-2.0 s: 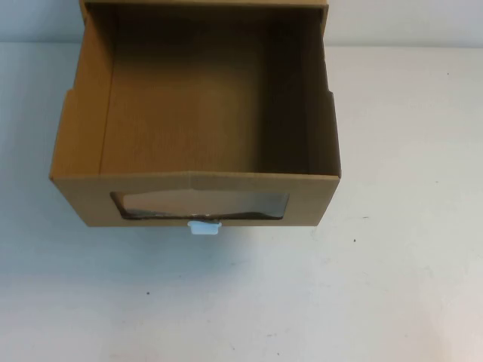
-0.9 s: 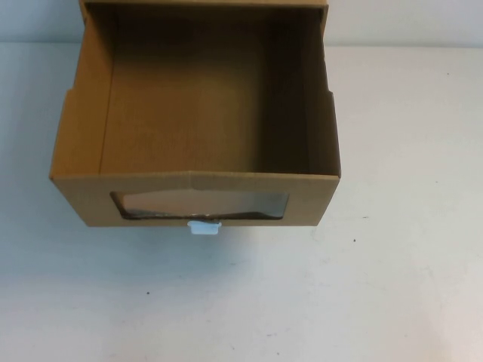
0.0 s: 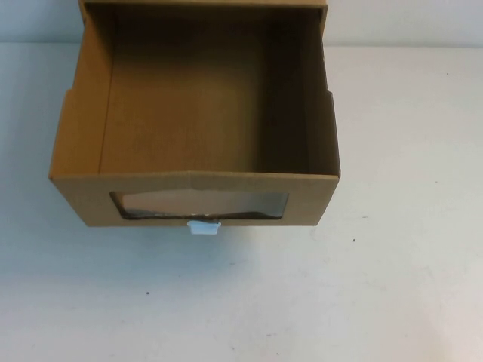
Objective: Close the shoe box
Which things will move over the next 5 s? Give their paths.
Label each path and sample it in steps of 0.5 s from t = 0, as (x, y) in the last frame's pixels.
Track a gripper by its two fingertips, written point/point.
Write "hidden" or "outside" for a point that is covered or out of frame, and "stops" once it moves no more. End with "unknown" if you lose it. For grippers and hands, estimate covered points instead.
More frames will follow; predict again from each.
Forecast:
brown cardboard shoe box drawer: (196, 118) (196, 118) (196, 118) (196, 118) (198, 119) (198, 119) (198, 119) (198, 119) (198, 119) (200, 108) (203, 94)
right gripper: outside outside outside outside outside outside outside outside (342, 207)/(347, 225) (299, 171)/(304, 188) (246, 126)/(251, 142)

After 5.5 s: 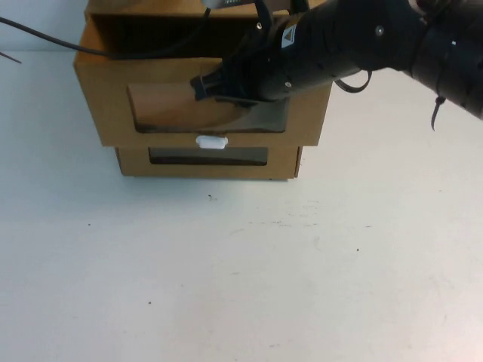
brown cardboard shoe box drawer: (205, 80) (208, 64) (209, 57) (206, 51) stops
right gripper: (192, 81)/(197, 97) (209, 32)/(211, 48) (211, 17)/(214, 32) (238, 13)/(241, 28) (344, 27)/(348, 45) outside outside outside outside outside outside

